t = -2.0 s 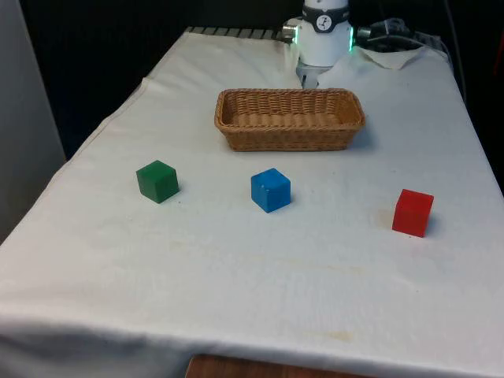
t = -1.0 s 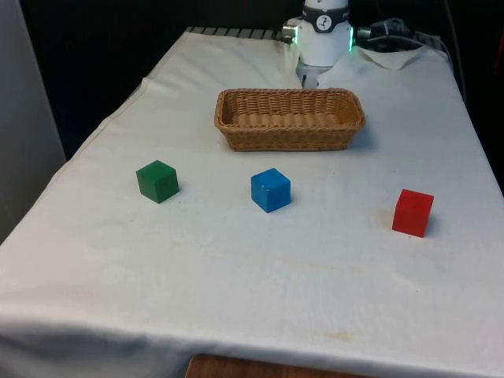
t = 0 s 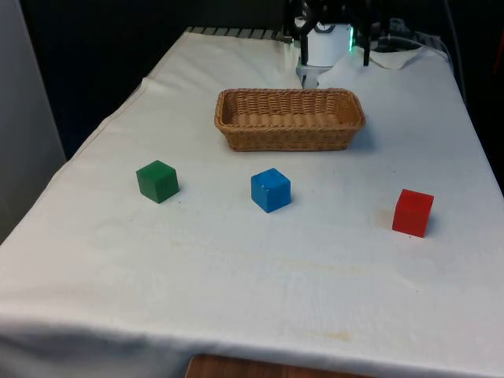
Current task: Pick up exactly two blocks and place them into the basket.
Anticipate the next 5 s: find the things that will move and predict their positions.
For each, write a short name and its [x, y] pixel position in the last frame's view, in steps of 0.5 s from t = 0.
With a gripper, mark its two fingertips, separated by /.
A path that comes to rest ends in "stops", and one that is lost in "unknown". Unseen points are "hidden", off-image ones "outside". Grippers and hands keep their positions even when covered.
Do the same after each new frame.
blue block: [271, 190] [271, 190] [271, 190] [271, 190] [271, 190] [271, 190] [269, 189] [266, 182] [266, 153] [266, 128] [266, 107]
black two-finger gripper: [304, 64]/[366, 65] [300, 94]/[361, 99] [280, 120]/[336, 128] [266, 143]/[320, 153] [256, 163]/[308, 175] [248, 181]/[298, 195] [245, 193]/[288, 207] [249, 192]/[280, 201] [249, 164]/[281, 172] [250, 140]/[282, 146] [250, 120]/[283, 124]

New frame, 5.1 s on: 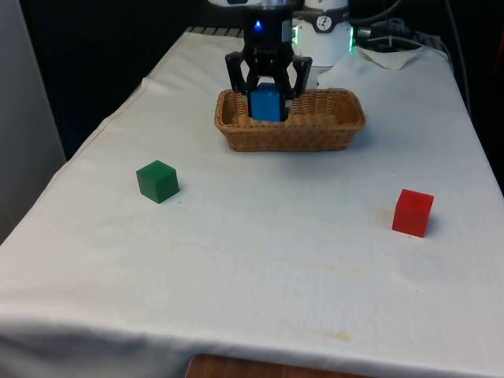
blue block: [266, 102] [265, 95] [262, 94] [259, 92] [260, 92] [259, 94] [259, 96] [258, 98] [257, 102] [258, 104] [260, 105]
black two-finger gripper: [250, 116]/[283, 120] [250, 109]/[282, 112] [246, 108]/[279, 110] [242, 106]/[275, 109] [243, 107]/[276, 110] [243, 107]/[275, 111] [242, 109]/[274, 112] [242, 112]/[272, 115] [241, 114]/[270, 118] stops

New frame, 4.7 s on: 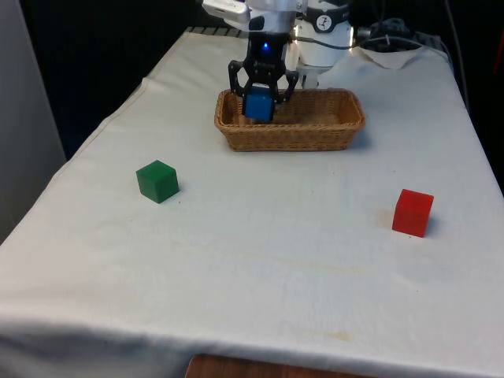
black two-finger gripper: [243, 114]/[271, 120] [244, 116]/[272, 121] [242, 113]/[275, 119] [240, 111]/[279, 117] [238, 108]/[283, 115] [241, 106]/[287, 113] [247, 106]/[296, 111] [262, 102]/[315, 104] [287, 102]/[344, 104] [317, 107]/[375, 108] [345, 124]/[406, 126]

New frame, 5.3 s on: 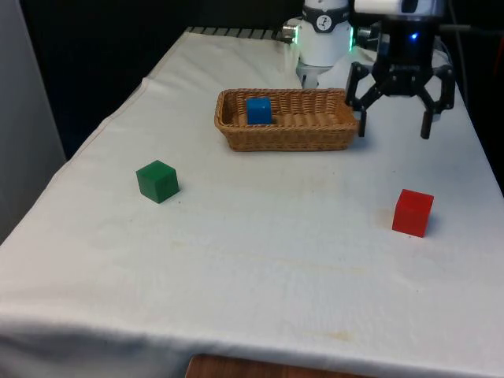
red block: [413, 213] [413, 213] [413, 213] [413, 213] [413, 213] [413, 213] [416, 214] [422, 196] [431, 165] [436, 129] [428, 104]
black two-finger gripper: [361, 136]/[424, 138] [379, 155]/[446, 154] [388, 173]/[456, 172] [398, 191]/[465, 190] [390, 201]/[455, 204] [385, 210]/[446, 216] [394, 215]/[439, 219] [402, 198]/[442, 200] [411, 167]/[451, 168] [417, 132]/[457, 130] [409, 107]/[449, 104]

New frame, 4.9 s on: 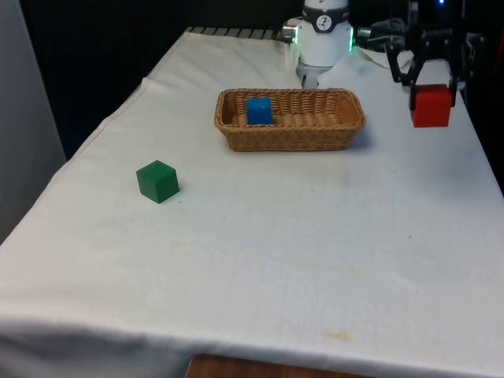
red block: [431, 106] [417, 96] [408, 88] [394, 82] [382, 83] [367, 86] [353, 89] [334, 93] [314, 98] [307, 104] [305, 105]
black two-finger gripper: [412, 109]/[452, 106] [399, 99]/[439, 95] [390, 92]/[429, 86] [377, 86]/[414, 80] [365, 87]/[401, 81] [351, 90]/[385, 84] [338, 93]/[370, 88] [320, 97]/[350, 92] [300, 101]/[329, 98] [293, 107]/[322, 104] [291, 108]/[320, 105]

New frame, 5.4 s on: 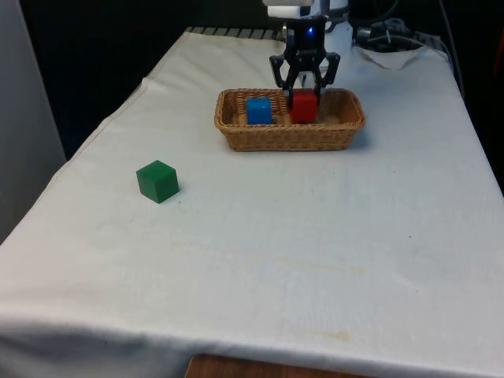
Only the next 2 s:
black two-finger gripper: [290, 109]/[318, 106] [288, 109]/[317, 106] [280, 104]/[324, 102] [292, 101]/[337, 98] [304, 96]/[352, 93]

